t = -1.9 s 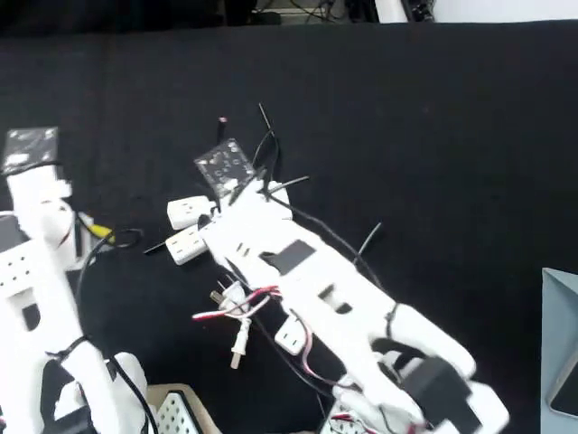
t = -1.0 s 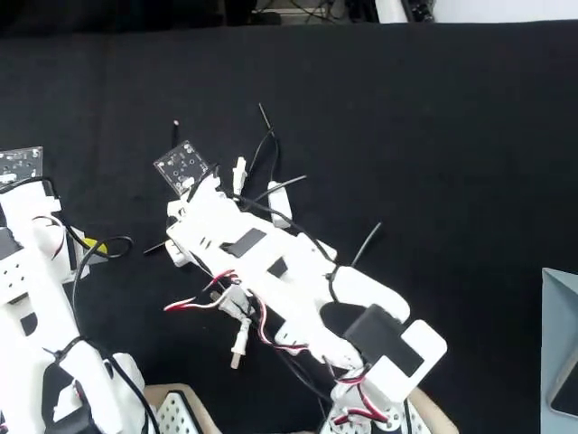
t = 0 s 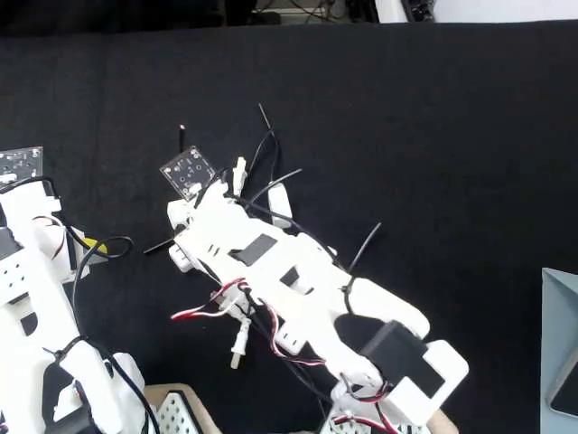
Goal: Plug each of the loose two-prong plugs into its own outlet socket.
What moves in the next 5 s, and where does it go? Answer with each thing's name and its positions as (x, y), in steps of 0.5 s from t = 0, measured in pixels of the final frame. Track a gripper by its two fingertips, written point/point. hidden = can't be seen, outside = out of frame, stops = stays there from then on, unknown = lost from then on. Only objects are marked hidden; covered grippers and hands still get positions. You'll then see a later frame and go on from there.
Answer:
left gripper: (65, 273)/(105, 260) (65, 273)/(105, 260) (65, 273)/(105, 260) (65, 273)/(105, 260) (83, 222)/(128, 210) (143, 204)/(188, 198) (156, 205)/(206, 212) (149, 207)/(202, 211) (107, 215)/(159, 204) (60, 234)/(106, 218) (35, 246)/(77, 228)
right gripper: (188, 250)/(198, 241) (191, 250)/(201, 240) (190, 250)/(199, 240) (189, 250)/(199, 241) (190, 239)/(201, 229) (182, 235)/(193, 225) (190, 232)/(201, 223) (192, 229)/(208, 219) (194, 224)/(218, 210) (211, 214)/(235, 198) (234, 263)/(256, 248)

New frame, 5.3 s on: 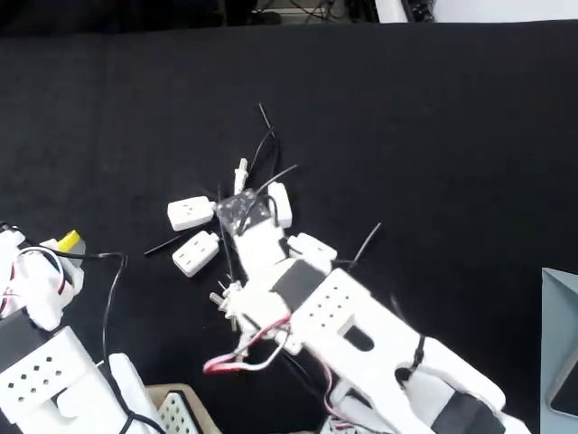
white two-prong plug with curved black cord: (242, 346) (242, 346) (247, 339) (252, 318) (258, 255) (260, 244) (250, 250) (243, 256) (221, 248) (199, 243) (191, 241)
left gripper: (33, 249)/(75, 231) (33, 249)/(75, 231) (32, 248)/(74, 230) (40, 242)/(83, 226) (80, 218)/(134, 208) (121, 205)/(180, 197) (161, 201)/(220, 202) (151, 202)/(215, 209) (86, 216)/(151, 204) (58, 229)/(119, 204) (61, 232)/(119, 207)
right gripper: (239, 302)/(262, 287) (229, 351)/(255, 340) (237, 343)/(256, 334) (244, 321)/(257, 312) (247, 254)/(260, 243) (246, 243)/(262, 231) (235, 248)/(252, 235) (228, 254)/(246, 241) (208, 244)/(227, 231) (187, 239)/(204, 228) (179, 241)/(195, 231)

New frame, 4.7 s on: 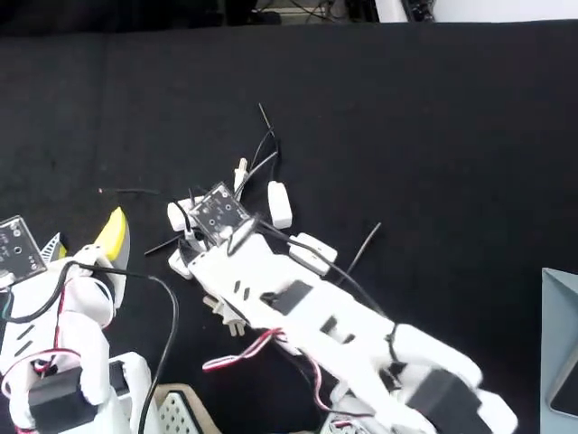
white outlet socket with black cord: (191, 255) (191, 255) (192, 255) (194, 255) (196, 255) (197, 255) (197, 255) (197, 255) (197, 255) (200, 247) (189, 209)
left gripper: (61, 232)/(119, 207) (61, 232)/(119, 207) (61, 232)/(121, 207) (61, 232)/(126, 207) (61, 232)/(130, 207) (90, 242)/(154, 233) (126, 254)/(183, 265) (158, 262)/(206, 288) (173, 252)/(206, 272) (182, 244)/(207, 260) (171, 213)/(195, 227)
right gripper: (182, 241)/(198, 231) (181, 241)/(197, 231) (184, 241)/(201, 230) (185, 242)/(205, 228) (187, 243)/(209, 226) (214, 233)/(238, 219) (249, 221)/(274, 211) (276, 212)/(303, 204) stops

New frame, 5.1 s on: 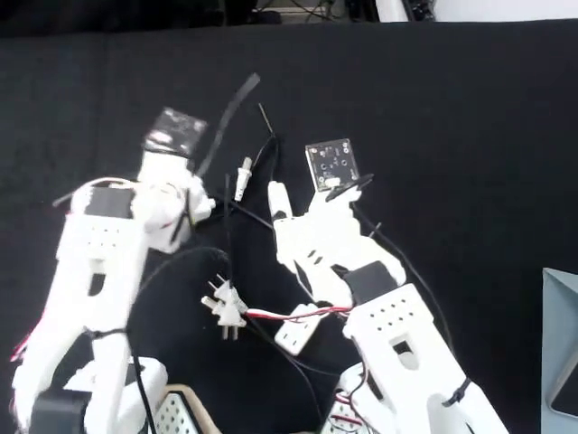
white two-prong plug with black cord: (230, 317) (232, 316) (232, 316) (232, 316) (232, 316) (232, 316) hidden (269, 293) stops
white outlet socket with black cord: (186, 201) (167, 145) (176, 136) (182, 141) stops
left gripper: (168, 206)/(191, 219) (152, 159)/(177, 169) (159, 145)/(191, 150) (152, 151)/(198, 152) (123, 174)/(174, 170) (77, 231)/(123, 212) (69, 250)/(112, 230) (71, 254)/(115, 234) (73, 257)/(116, 237) (75, 260)/(118, 240) (77, 262)/(119, 241)
right gripper: (276, 212)/(303, 204) (277, 215)/(303, 207) (277, 215)/(303, 207) (281, 223)/(306, 214) (281, 250)/(305, 238) (249, 301)/(271, 287) (229, 316)/(248, 305) (251, 298)/(266, 289) (261, 290)/(274, 282) stops

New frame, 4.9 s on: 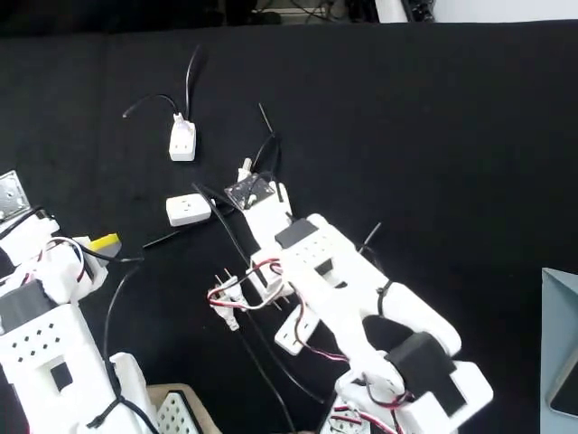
white two-prong plug with black cord: (271, 290) (259, 297) (261, 297) (260, 297) hidden (279, 288) (279, 286) (270, 239) (254, 240) (241, 255) (248, 257)
left gripper: (77, 262)/(119, 241) (77, 262)/(119, 241) (77, 262)/(119, 241) (79, 264)/(121, 244) (79, 264)/(121, 244) (79, 264)/(121, 244) (79, 264)/(121, 244) (68, 250)/(112, 229) (117, 232)/(167, 227) (168, 219)/(228, 232) (162, 221)/(236, 239)
right gripper: (262, 289)/(275, 281) (251, 299)/(266, 288) (252, 299)/(267, 288) (254, 297)/(271, 285) (270, 284)/(285, 274) (269, 290)/(285, 279) (270, 289)/(285, 279) (264, 245)/(277, 237) (246, 244)/(259, 233) (230, 255)/(243, 240) (234, 256)/(249, 241)

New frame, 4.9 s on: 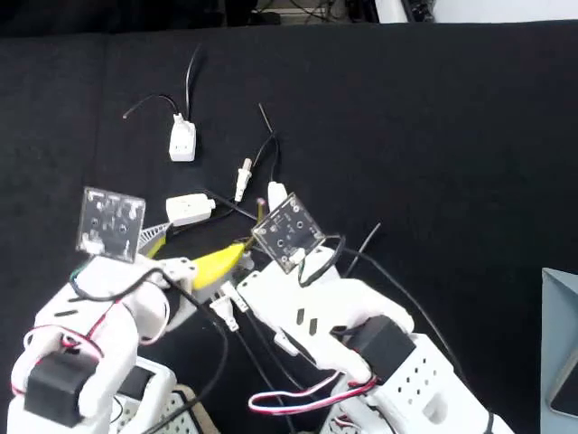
white two-prong plug with black cord: (246, 260) (256, 243) hidden hidden hidden hidden hidden hidden hidden hidden hidden
white outlet socket with black cord: (190, 209) (190, 209) (190, 209) (190, 207) (191, 203) (184, 184) (175, 230) (166, 267) (163, 271) stops
left gripper: (172, 223)/(246, 244) (119, 212)/(196, 217) (137, 208)/(191, 217) (166, 193)/(193, 218) (181, 191)/(200, 216) (172, 179)/(191, 198) (166, 213)/(188, 230) (160, 244)/(186, 259) (157, 260)/(188, 278) (151, 262)/(184, 275) (141, 259)/(176, 266)
right gripper: (233, 259)/(247, 243) (240, 241)/(258, 230) (312, 233)/(327, 228) (322, 238)/(338, 232) stops

